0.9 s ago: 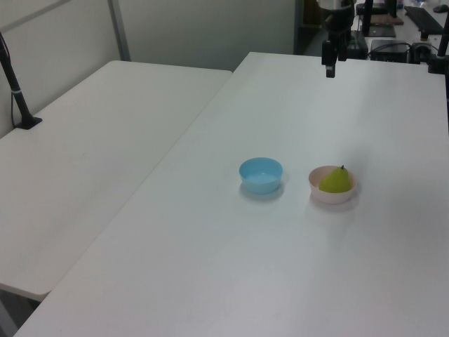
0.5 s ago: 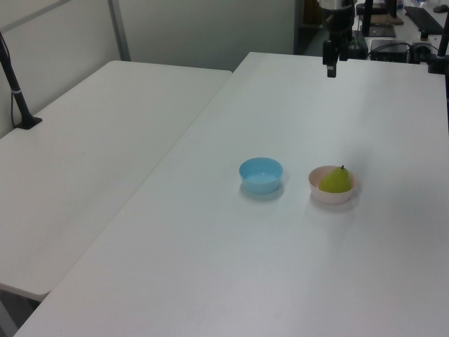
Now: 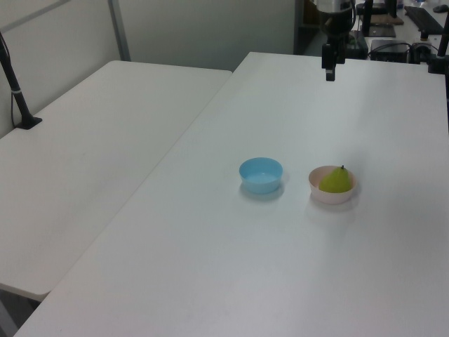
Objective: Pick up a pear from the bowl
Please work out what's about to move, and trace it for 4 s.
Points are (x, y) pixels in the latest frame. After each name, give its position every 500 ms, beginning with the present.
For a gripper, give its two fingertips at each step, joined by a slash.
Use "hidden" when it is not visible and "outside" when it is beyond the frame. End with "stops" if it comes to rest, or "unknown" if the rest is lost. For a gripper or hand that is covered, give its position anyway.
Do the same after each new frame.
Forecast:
green pear: (336, 181) (336, 181) (336, 181) (336, 183) (338, 186) (334, 177) (329, 146) (324, 133) (322, 135)
black robot gripper: (330, 80)/(341, 63) (330, 127)/(331, 104) (335, 164)/(332, 141) (337, 191)/(331, 168) (335, 197)/(331, 177) (330, 187)/(328, 169) (325, 155)/(325, 138) (319, 140)/(321, 125) (315, 145)/(319, 129)

